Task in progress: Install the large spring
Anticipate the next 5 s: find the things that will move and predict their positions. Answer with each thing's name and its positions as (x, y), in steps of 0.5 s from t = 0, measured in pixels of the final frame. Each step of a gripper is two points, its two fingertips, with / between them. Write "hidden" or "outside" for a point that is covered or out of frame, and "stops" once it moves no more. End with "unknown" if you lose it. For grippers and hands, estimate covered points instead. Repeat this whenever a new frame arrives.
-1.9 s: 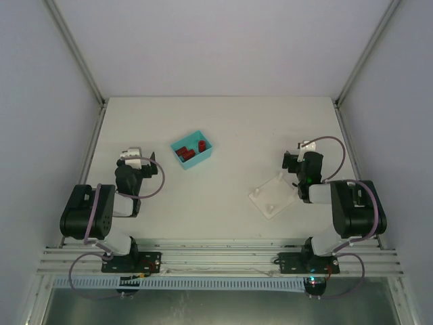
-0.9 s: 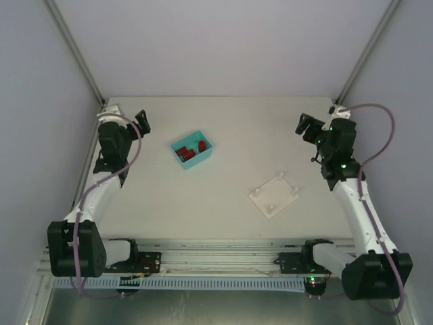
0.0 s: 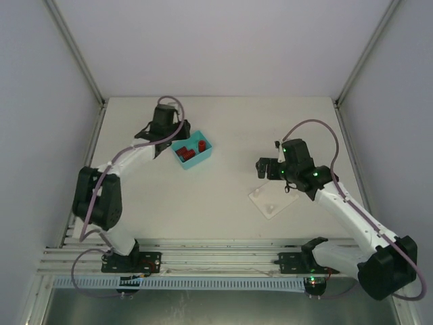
robot's left gripper: (177, 127)/(190, 126) (196, 136)/(205, 137) (196, 139)/(205, 140) (197, 140)/(205, 141) (196, 138)/(204, 139) (200, 139)/(208, 141) (198, 139)/(208, 142) (199, 144)/(206, 145) (188, 131)/(200, 133) (181, 134)/(192, 133) (186, 138)/(195, 141)
robot's right gripper: (257, 165)/(280, 166) (260, 164)/(284, 165) (260, 164)/(284, 165) (260, 164)/(284, 165) (260, 165)/(284, 166) (260, 165)/(285, 166) (260, 165)/(285, 166) (261, 164)/(285, 166) (260, 165)/(284, 166) (265, 172)/(289, 176) (275, 173)/(300, 179)

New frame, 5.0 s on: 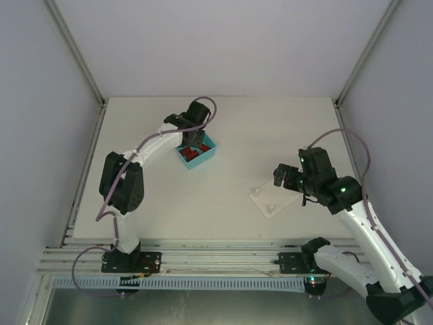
robot's left gripper: (186, 138)/(195, 140) (184, 146)/(191, 151) (191, 150)/(197, 155) (191, 151)/(197, 156) (192, 152)/(197, 156) (192, 149)/(197, 153) (189, 152)/(195, 157) (191, 152)/(196, 156) (193, 149)/(197, 152) (192, 142)/(199, 146) (189, 144)/(195, 148)
robot's right gripper: (275, 172)/(300, 179) (281, 170)/(309, 176) (281, 170)/(310, 174) (282, 172)/(311, 176) (283, 170)/(313, 174) (284, 170)/(314, 173) stops

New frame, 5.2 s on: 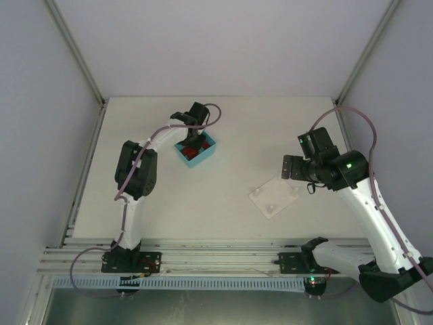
red spring: (204, 145) (204, 145) (204, 145) (204, 145) (204, 146) (203, 146) hidden hidden (248, 146) (250, 145) (255, 147)
robot's left gripper: (190, 143)/(196, 146) (195, 138)/(201, 137) (199, 140)/(206, 136) (201, 145)/(208, 141) (201, 146)/(207, 142) (198, 143)/(204, 140) (197, 126)/(203, 125) (224, 143)/(229, 147) (248, 144)/(251, 151) (251, 143)/(255, 150) (254, 144)/(257, 151)
robot's right gripper: (285, 167)/(314, 171) (287, 167)/(317, 171) (291, 169)/(321, 174) (292, 171)/(323, 175) (291, 171)/(322, 175) (290, 170)/(320, 175) (282, 152)/(311, 160) (265, 146)/(281, 153) (250, 143)/(261, 148) (248, 146)/(260, 151) (248, 148)/(254, 150)

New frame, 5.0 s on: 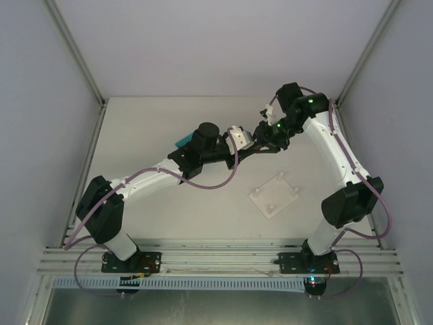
red spring: (254, 147) (266, 153) (289, 171) (298, 182) (298, 183) (298, 185) (296, 190) (294, 192) stops
robot's left gripper: (253, 144)/(256, 151) (252, 138)/(258, 154) (226, 130)/(244, 148) (187, 115)/(212, 122) (177, 119)/(203, 124) (175, 121)/(201, 125) (175, 120)/(201, 123) (178, 123)/(202, 125) (185, 135)/(195, 138) (190, 147)/(195, 149) (192, 150)/(195, 151)
robot's right gripper: (247, 147)/(255, 151) (252, 147)/(258, 149) (288, 170)/(297, 172) (294, 178)/(303, 181) (295, 182)/(303, 185) (295, 184)/(303, 187) (294, 187)/(301, 191) (289, 188)/(301, 193) (295, 170)/(315, 178) (297, 167)/(320, 176) (299, 169)/(323, 179)

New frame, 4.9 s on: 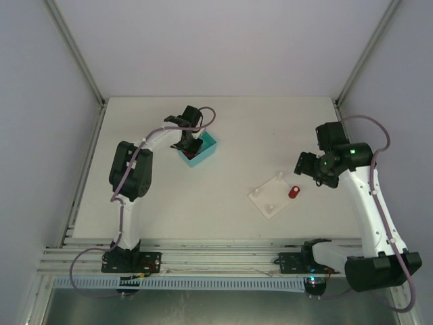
red spring: (192, 153) (197, 149) (199, 147) (200, 146) (200, 146) hidden (225, 133) (236, 141) (249, 151) (251, 153) (266, 158)
robot's left gripper: (191, 150)/(195, 151) (196, 145)/(200, 146) (198, 138)/(204, 141) (198, 141)/(205, 143) (197, 147)/(204, 149) (198, 142)/(204, 145) (208, 128)/(214, 130) (241, 143)/(244, 149) (251, 150)/(253, 157) (252, 151)/(254, 159) (237, 136)/(248, 158)
robot's right gripper: (298, 169)/(322, 179) (301, 170)/(325, 180) (301, 169)/(325, 179) (300, 169)/(324, 179) (300, 169)/(324, 179) (300, 165)/(323, 175) (283, 150)/(301, 160) (258, 145)/(271, 154) (249, 147)/(261, 155) (248, 149)/(253, 152) (263, 151)/(270, 154)

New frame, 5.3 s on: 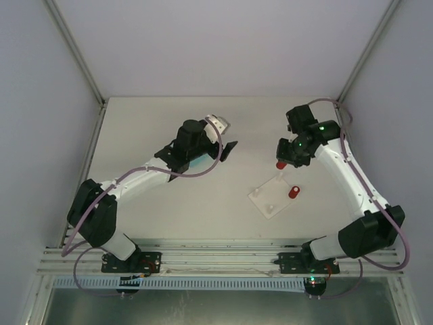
red spring: (281, 163) (284, 168) (283, 171) (281, 173) (280, 175) stops
robot's left gripper: (218, 125)/(236, 143) (188, 126)/(211, 133) (185, 130)/(209, 136) (183, 126)/(207, 131) (187, 130)/(205, 136) (183, 138)/(191, 141) (186, 141)/(193, 144) (185, 145)/(192, 149) (191, 142)/(197, 145) (190, 146)/(198, 150) (191, 147)/(197, 150)
robot's right gripper: (278, 159)/(286, 161) (281, 166)/(288, 168) (280, 165)/(287, 167) (278, 170)/(286, 171) (277, 170)/(289, 173) (283, 158)/(306, 165) (285, 156)/(310, 163) (286, 157)/(311, 164) stops

